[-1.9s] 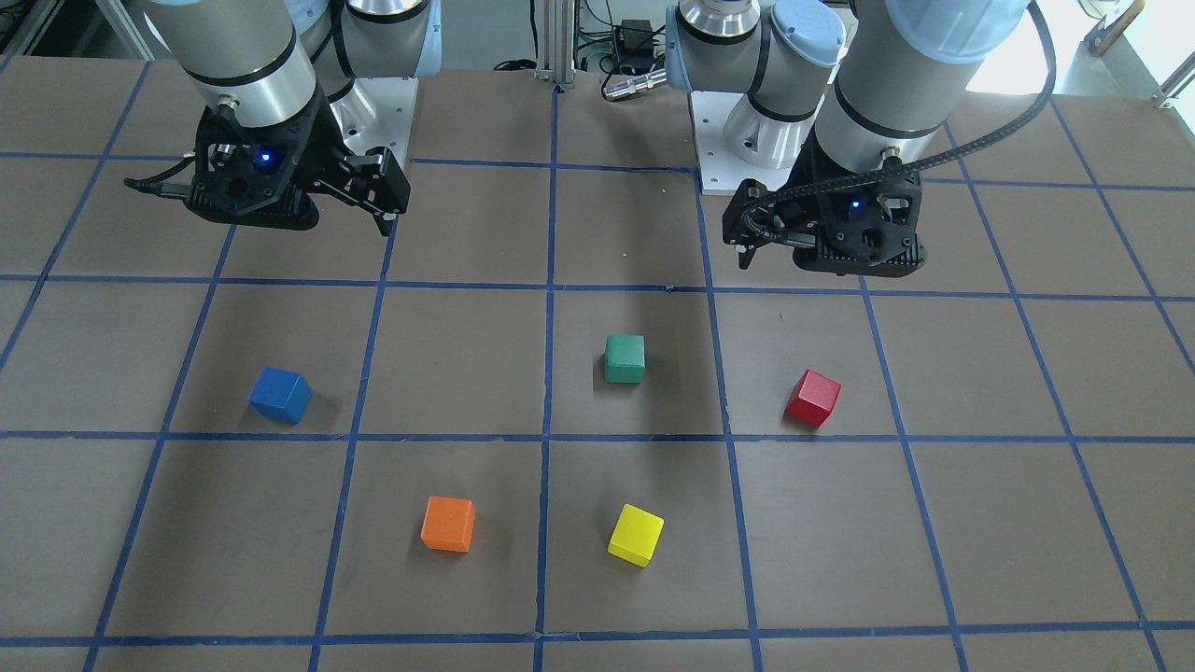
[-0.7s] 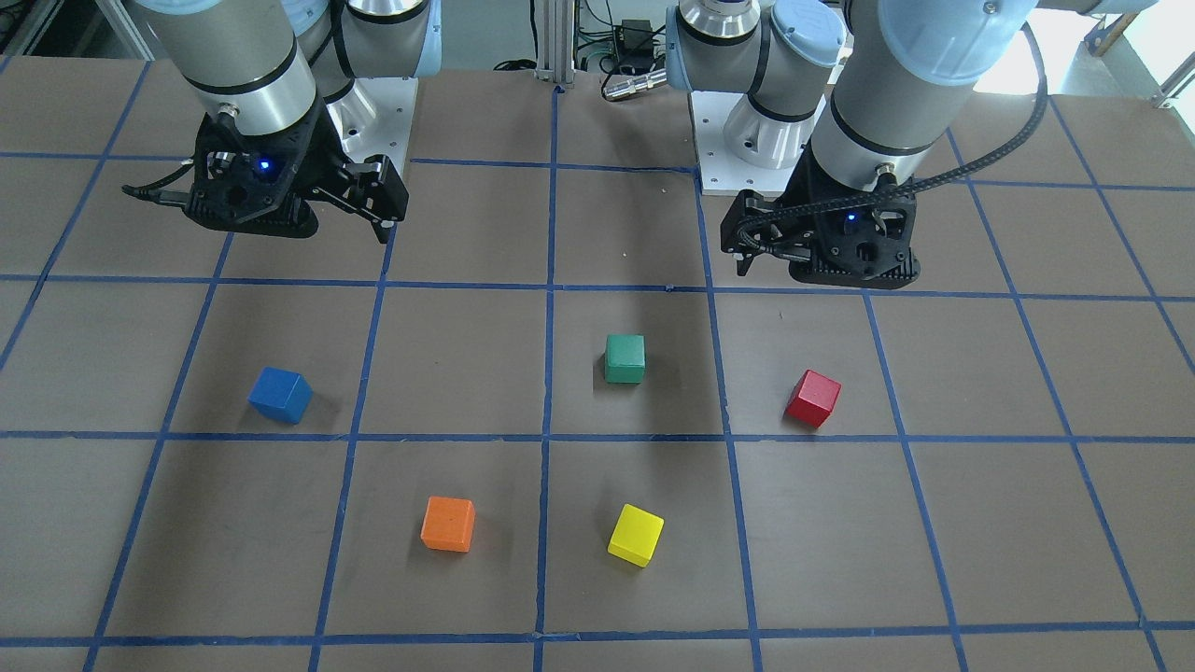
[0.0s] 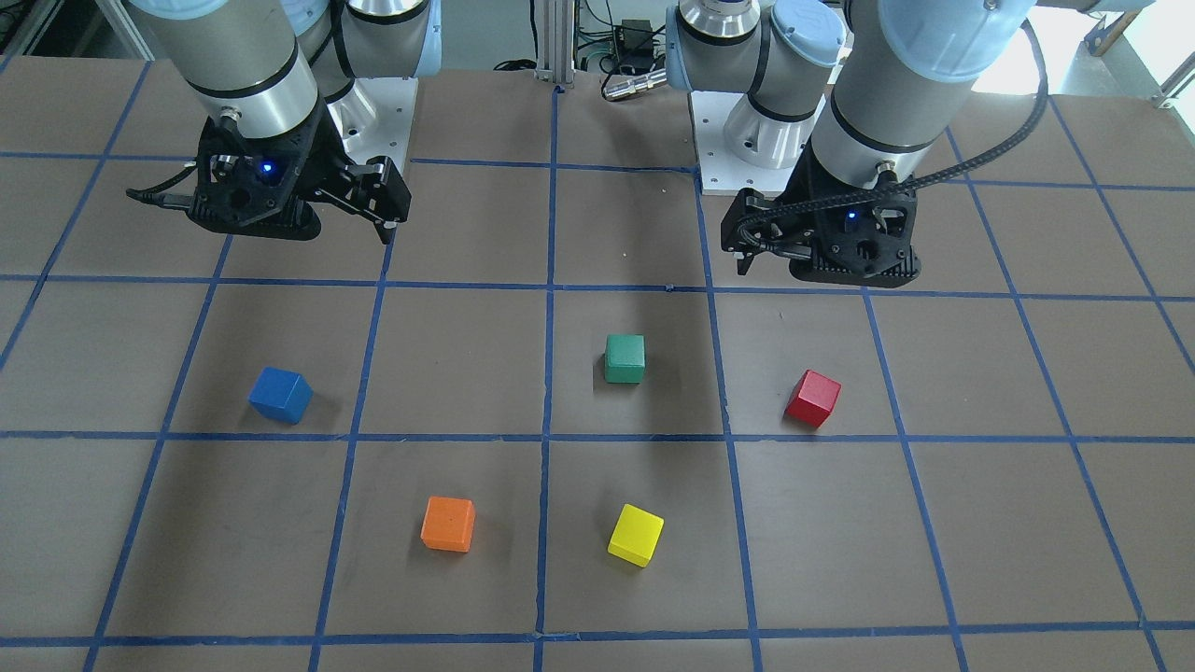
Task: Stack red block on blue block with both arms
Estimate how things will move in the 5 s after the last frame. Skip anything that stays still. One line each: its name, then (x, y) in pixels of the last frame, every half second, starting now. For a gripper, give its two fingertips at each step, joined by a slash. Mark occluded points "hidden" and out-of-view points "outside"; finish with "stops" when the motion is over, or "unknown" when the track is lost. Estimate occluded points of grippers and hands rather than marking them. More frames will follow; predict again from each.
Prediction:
red block: (812, 398) (812, 398) (812, 398) (812, 398) (812, 398) (812, 398) (812, 398) (812, 398) (813, 399) (816, 401) (828, 416)
robot's left gripper: (832, 274)/(746, 268) (834, 274)/(747, 268) (838, 280)/(751, 272) (862, 301)/(779, 277) (873, 357)/(799, 332) (858, 382)/(795, 348) (849, 398)/(791, 361) (858, 411)/(801, 376) (848, 411)/(794, 379) (848, 407)/(814, 389) (862, 414)/(826, 397)
robot's right gripper: (386, 238)/(298, 230) (387, 238)/(299, 230) (391, 242)/(305, 234) (393, 250)/(308, 243) (396, 261)/(312, 254) (395, 264)/(311, 257) stops

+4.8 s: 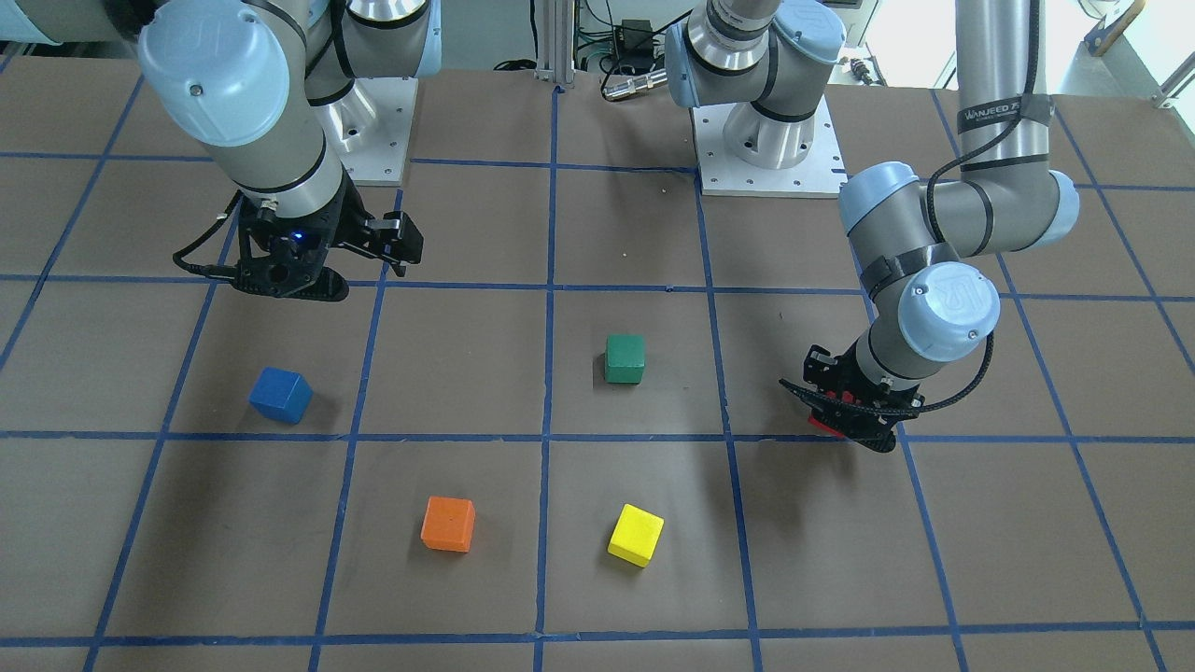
red block: (825, 411) (834, 426) (756, 415) (668, 402) (603, 395) (573, 398) (542, 401) stops
robot's left gripper: (857, 410)/(822, 393) (863, 422)/(824, 406) (811, 420)/(769, 408) (699, 397)/(657, 390) (616, 378)/(575, 373) (578, 381)/(539, 375) (567, 391)/(529, 386) (576, 388)/(511, 379) (620, 394)/(546, 388) (733, 371)/(652, 363) (816, 318)/(730, 303)
robot's right gripper: (400, 269)/(319, 261) (398, 272)/(317, 264) (395, 276)/(313, 268) (387, 281)/(304, 274) (367, 289)/(284, 281) (364, 289)/(281, 281) (364, 289)/(281, 281) (362, 288)/(279, 280) (363, 288)/(279, 279) (367, 291)/(284, 282) (373, 310)/(292, 297)

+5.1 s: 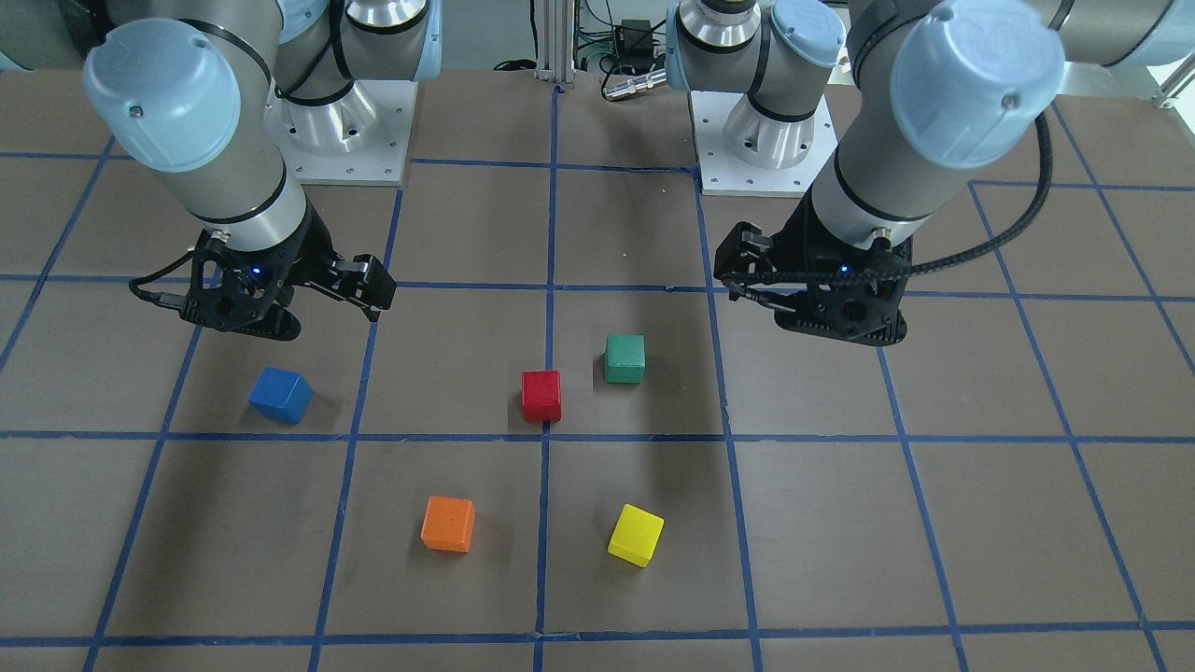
red block: (541, 394) (541, 394) (541, 394) (541, 394) (541, 394) (541, 394) (541, 394) (541, 395) (541, 396) (464, 397) (387, 399)
robot's left gripper: (825, 308)/(737, 293) (832, 273)/(745, 259) (841, 262)/(756, 249) (848, 264)/(763, 252) stops
robot's right gripper: (375, 314)/(295, 300) (420, 334)/(341, 321) (491, 360)/(415, 353) (541, 381)/(468, 379) (564, 383)/(495, 385) (572, 387)/(506, 391) (574, 388)/(509, 392) (562, 389)/(523, 391) (558, 393)/(519, 395) (500, 393)/(457, 392) (410, 388)/(365, 384)

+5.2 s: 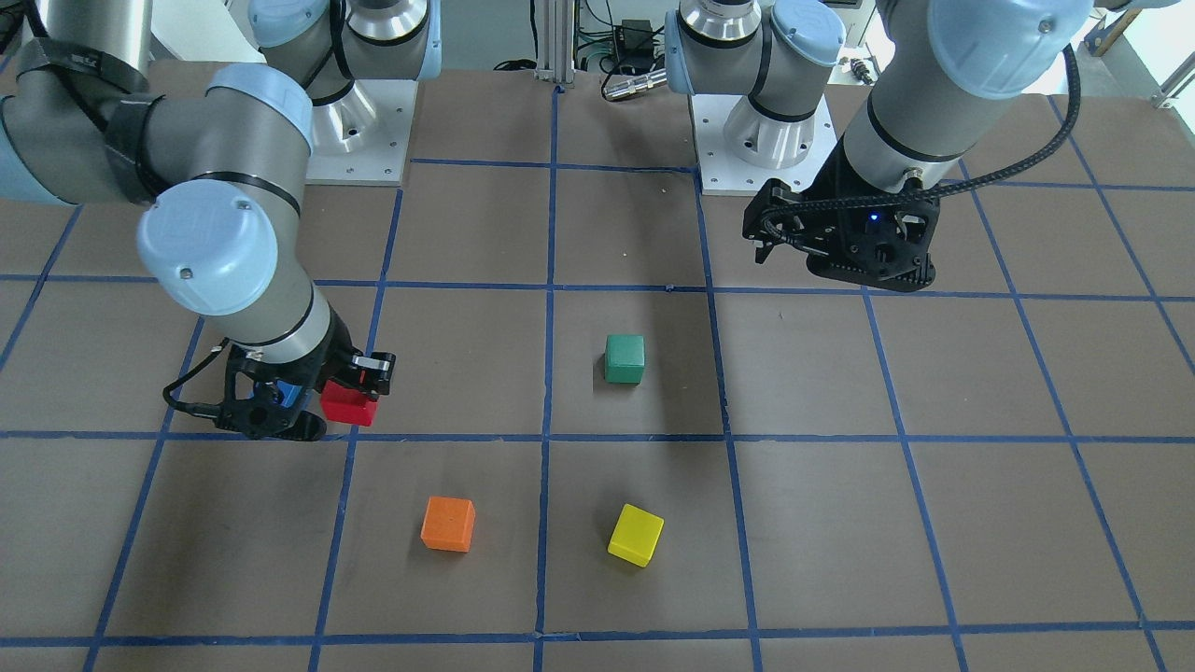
red block: (349, 399) (313, 397) (280, 394) (273, 390) stops
robot's right gripper: (374, 392)/(330, 385) (332, 389)/(289, 380) (297, 391)/(256, 379) (282, 386)/(244, 372) (286, 387)/(248, 374) (284, 386)/(247, 372) (285, 384)/(247, 370) (285, 384)/(247, 370) (286, 385)/(247, 371) (289, 386)/(239, 368) (284, 390)/(214, 368)

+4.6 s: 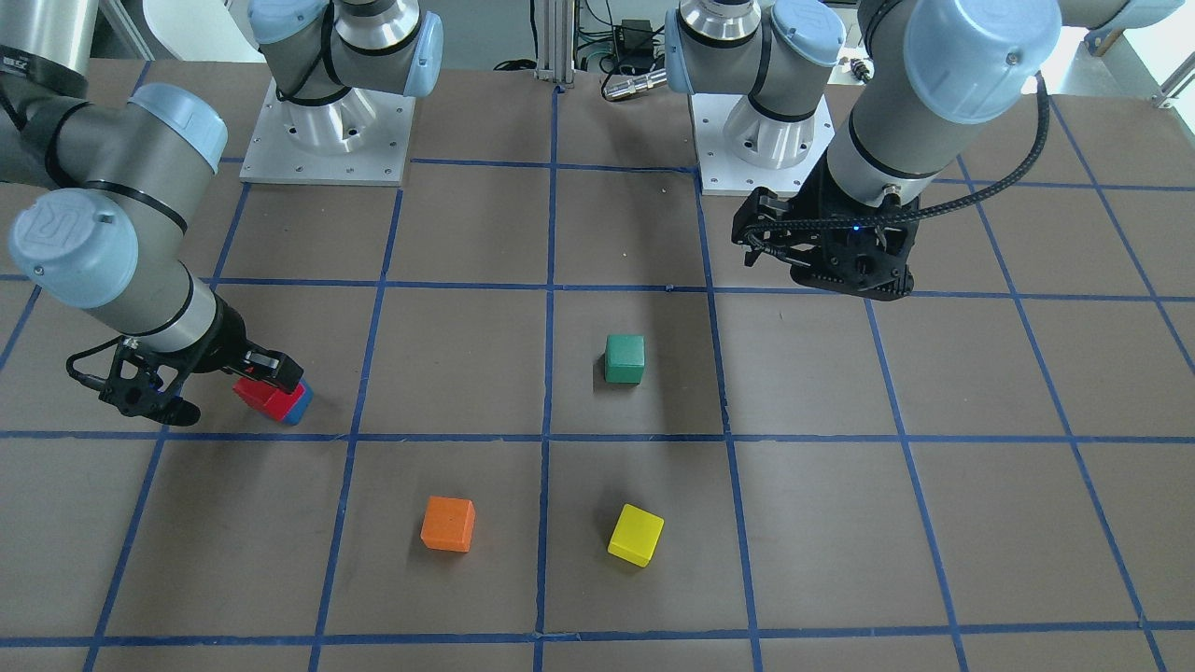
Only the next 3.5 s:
robot's left gripper: (835, 274)/(753, 259) (839, 285)/(755, 274) (835, 296)/(752, 300) (793, 287)/(709, 291) (791, 280)/(706, 275) (818, 265)/(731, 258) (823, 256)/(734, 249) (826, 250)/(736, 244)
robot's right gripper: (289, 386)/(238, 368) (285, 389)/(213, 367) (335, 337)/(247, 322) (384, 295)/(292, 286) (389, 279)/(297, 271) stops

